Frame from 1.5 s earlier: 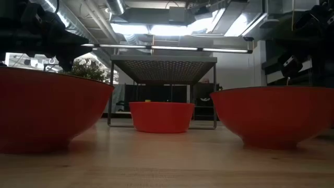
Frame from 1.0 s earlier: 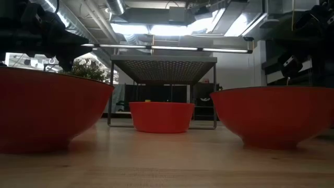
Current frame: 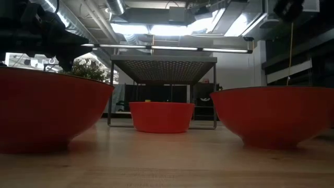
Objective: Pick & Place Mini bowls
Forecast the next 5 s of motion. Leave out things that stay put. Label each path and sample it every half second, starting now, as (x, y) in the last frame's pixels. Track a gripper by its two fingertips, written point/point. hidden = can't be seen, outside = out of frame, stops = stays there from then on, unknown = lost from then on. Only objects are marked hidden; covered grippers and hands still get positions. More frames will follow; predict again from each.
robot's right gripper: outside outside (241, 31)/(240, 32) (221, 61)/(221, 61) (224, 67)/(225, 68) (226, 87)/(229, 87) (237, 102)/(240, 100) (240, 110)/(244, 108) (244, 114)/(247, 112) (245, 114)/(245, 113) (228, 93)/(228, 93)

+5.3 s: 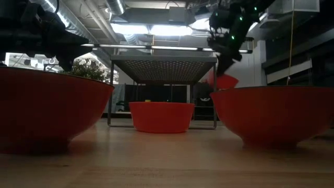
small red plastic bowl: (222, 80) (197, 63) (174, 54) (164, 55) hidden hidden hidden hidden hidden hidden hidden
robot's right gripper: (216, 72)/(216, 72) (198, 52)/(198, 52) (172, 49)/(172, 49) (169, 59)/(169, 59) (173, 62)/(172, 62) (178, 43)/(177, 44) (201, 30)/(205, 32) (240, 31)/(242, 35) (277, 46)/(273, 55) (297, 67)/(288, 74) (313, 93)/(298, 95)

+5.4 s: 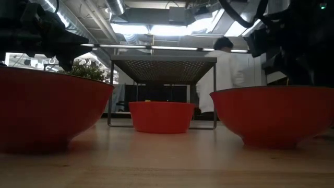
small glossy red footed bowl: hidden hidden hidden hidden (268, 65) (232, 35) (198, 23) (179, 35) (160, 47) (162, 46) (156, 47)
robot's right gripper: (317, 113)/(301, 110) (311, 112)/(308, 112) (306, 105)/(305, 104) (301, 78)/(300, 78) (261, 51)/(261, 51) (230, 16)/(230, 16) (194, 13)/(194, 13) (177, 39)/(177, 39) (169, 47)/(169, 47) (172, 50)/(171, 49) (170, 39)/(168, 38)

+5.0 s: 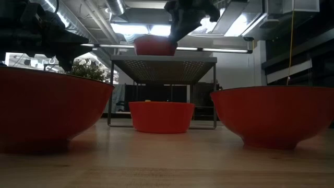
robot's right gripper: (170, 40)/(168, 39) (177, 22)/(173, 23) (192, 0)/(189, 8) outside/(242, 6) (284, 24)/(283, 30) (295, 55)/(296, 57) (285, 86)/(290, 85) (281, 109)/(287, 107) (283, 116)/(288, 114) (284, 121)/(284, 121) (277, 105)/(277, 105)

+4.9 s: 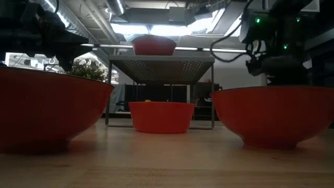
small red plastic bowl: hidden (259, 80) (234, 45) (212, 18) (193, 16) (176, 34) (169, 47) (169, 51) stops
robot's left gripper: (91, 49)/(88, 42) (91, 49)/(88, 42) (91, 49)/(88, 42) (93, 50)/(90, 44) (93, 52)/(92, 43) (94, 51)/(94, 43) (94, 53)/(94, 44) (94, 55)/(93, 48) (94, 55)/(93, 52) stops
robot's right gripper: (279, 108)/(279, 108) (253, 80)/(253, 80) (223, 32)/(223, 32) outside/(203, 0) (185, 5)/(185, 5) (169, 26)/(169, 26) (165, 44)/(165, 44) (168, 51)/(168, 51) stops

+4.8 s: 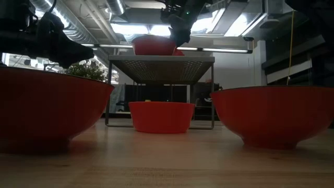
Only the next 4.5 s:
robot's right gripper: (168, 51)/(169, 51) (168, 51)/(169, 51) (169, 55)/(169, 55) (168, 55)/(169, 56) (166, 50)/(168, 51) (163, 39)/(165, 40) (169, 34)/(171, 38) (188, 2)/(188, 9) outside outside

